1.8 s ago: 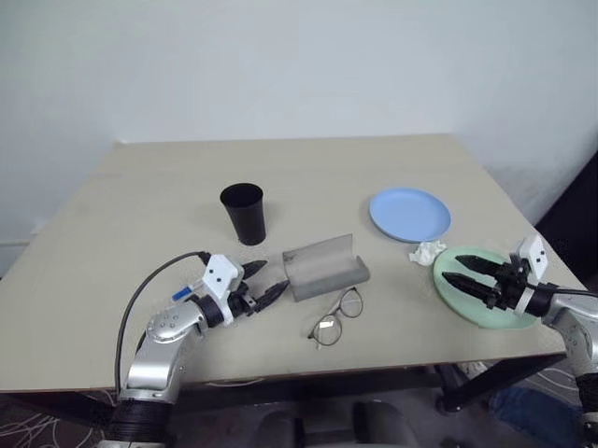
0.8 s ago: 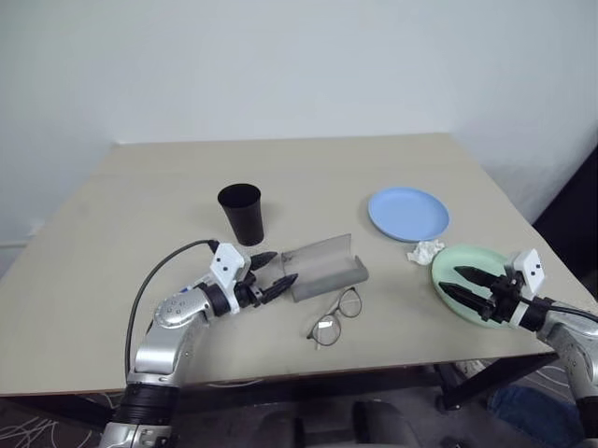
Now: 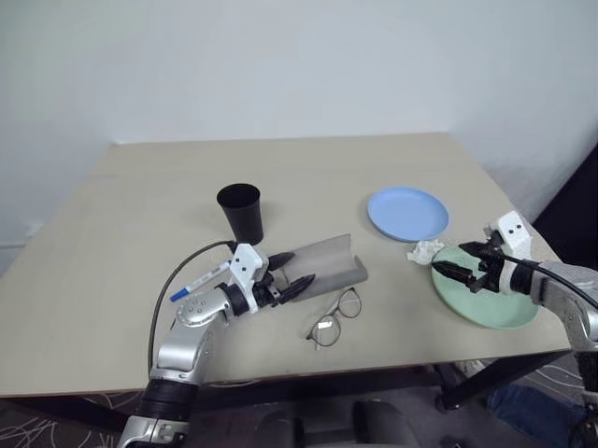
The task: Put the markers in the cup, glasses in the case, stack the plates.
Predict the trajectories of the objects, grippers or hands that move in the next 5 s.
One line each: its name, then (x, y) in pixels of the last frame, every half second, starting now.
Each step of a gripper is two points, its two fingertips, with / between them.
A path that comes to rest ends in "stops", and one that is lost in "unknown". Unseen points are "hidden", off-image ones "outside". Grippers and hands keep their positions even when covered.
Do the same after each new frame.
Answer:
green plate: (485, 287) (485, 287) (485, 287) (493, 268) (505, 250) (496, 249) (491, 246) (491, 245) (473, 224) (450, 196) (423, 176)
right gripper: (458, 245)/(431, 264) (439, 245)/(412, 280) (439, 251)/(425, 284) (445, 243)/(445, 265) (455, 198)/(452, 217) (453, 207)/(442, 225) (457, 233)/(445, 256) (457, 241)/(454, 259) (445, 229)/(443, 242) (430, 213)/(426, 222) (409, 201)/(405, 206)

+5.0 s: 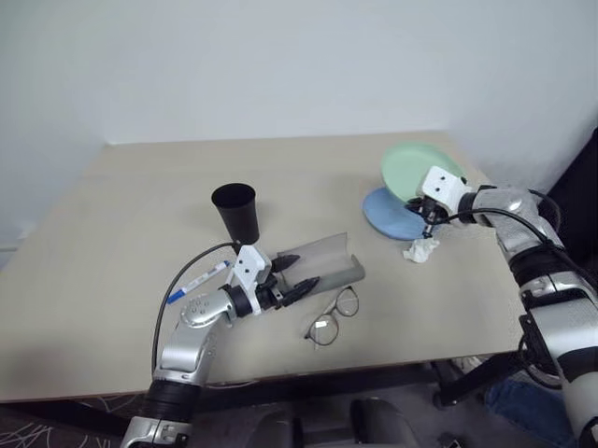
green plate: (423, 176) (416, 188) (409, 200) (403, 210) stops
crumpled white tissue: (424, 251) (422, 251) (420, 251) (418, 250) (420, 249) (414, 238) (414, 223) stops
left gripper: (300, 257)/(320, 277) (300, 255)/(320, 276) (300, 253)/(320, 275) (301, 250)/(320, 273) (302, 250)/(321, 273) (302, 250)/(321, 273) (302, 250)/(321, 272) (300, 250)/(320, 272) (300, 257)/(318, 279) (306, 270)/(319, 294) (311, 284)/(320, 310)
right gripper: (409, 201)/(405, 206) (414, 210)/(409, 219) (419, 219)/(414, 232) (426, 230)/(420, 245) (429, 234)/(423, 246) (426, 224)/(423, 230) (425, 211)/(423, 215) (428, 201)/(416, 211) (425, 200)/(404, 217) (414, 221)/(398, 245) (403, 243)/(392, 273)

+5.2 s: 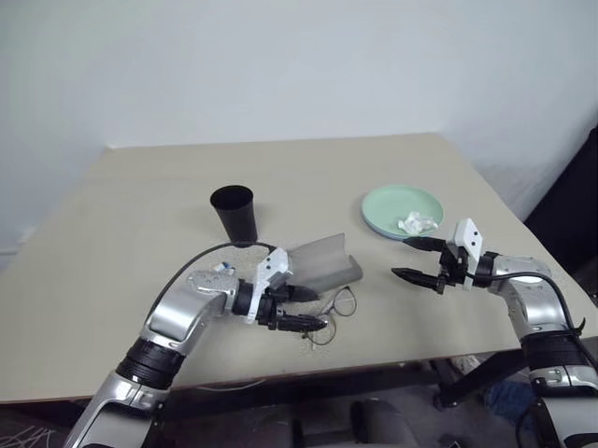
eyeglasses: (335, 316) (335, 316) (335, 316) (335, 316) (335, 319) (339, 309) (337, 274) (330, 249) (328, 264) (323, 266) (318, 268)
left gripper: (320, 297)/(328, 325) (326, 301)/(332, 327) (329, 298)/(336, 322) (331, 306)/(338, 324) (333, 311)/(336, 318) (337, 301)/(341, 306) (335, 267)/(339, 273) (329, 245)/(332, 250) (326, 261)/(329, 266) (321, 265)/(323, 274) (315, 267)/(316, 281)
right gripper: (402, 240)/(391, 270) (398, 254)/(389, 285) (394, 264)/(388, 298) (392, 262)/(385, 296) (392, 262)/(385, 296) (392, 264)/(384, 297) (392, 265)/(384, 298) (391, 267)/(383, 300) stops

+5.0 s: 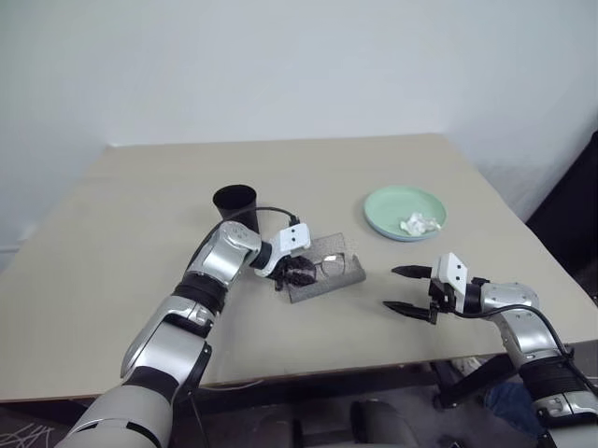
gray glasses case: (322, 268) (321, 271) (321, 271) (321, 271) (322, 272) (324, 277) stops
left gripper: (315, 267)/(316, 281) (324, 260)/(327, 278) (327, 264)/(328, 282) (322, 223)/(326, 235) (309, 234)/(312, 239) (312, 256)/(315, 260) (312, 257)/(315, 261) (302, 238)/(305, 242) (271, 255)/(278, 262) (237, 266)/(255, 278) (218, 277)/(242, 287)

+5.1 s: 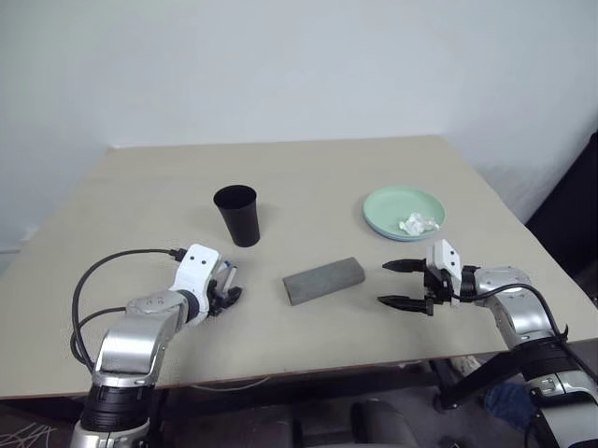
marker with black cap: (224, 291) (225, 291) (235, 288) (258, 253) (237, 159) (236, 184) (239, 216) stops
left gripper: (216, 279)/(241, 288) (230, 270)/(249, 278) (243, 272)/(249, 275) (270, 239)/(276, 244) (239, 138)/(247, 140) (233, 135)/(249, 140) (232, 132)/(258, 141) (217, 178)/(236, 194) (209, 231)/(225, 250) (215, 247)/(228, 264) (222, 256)/(230, 267)

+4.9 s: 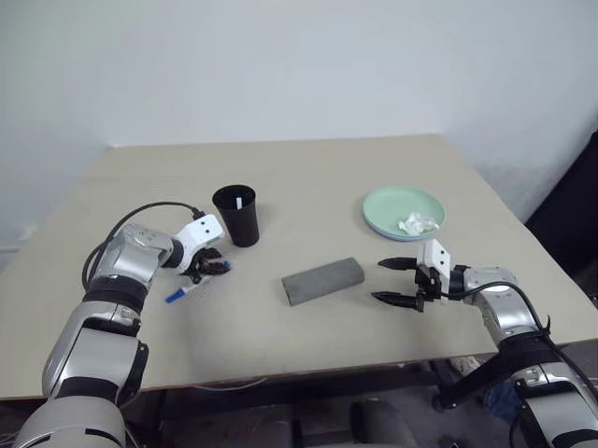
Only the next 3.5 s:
marker with blue cap: (198, 282) (196, 278) (260, 258) (241, 170) (229, 155) (233, 178) (238, 197) (242, 212)
left gripper: (221, 255)/(230, 268) (226, 260)/(230, 265) (285, 236)/(289, 242) (251, 136)/(258, 140) (231, 117)/(239, 121) (227, 151)/(242, 158) (230, 205)/(246, 217) (235, 246)/(252, 262)
right gripper: (377, 263)/(371, 294) (377, 262)/(371, 293) (377, 261)/(371, 292) (377, 261)/(372, 292) (377, 263)/(372, 294) (385, 256)/(378, 286) (397, 243)/(389, 272) (411, 231)/(402, 259)

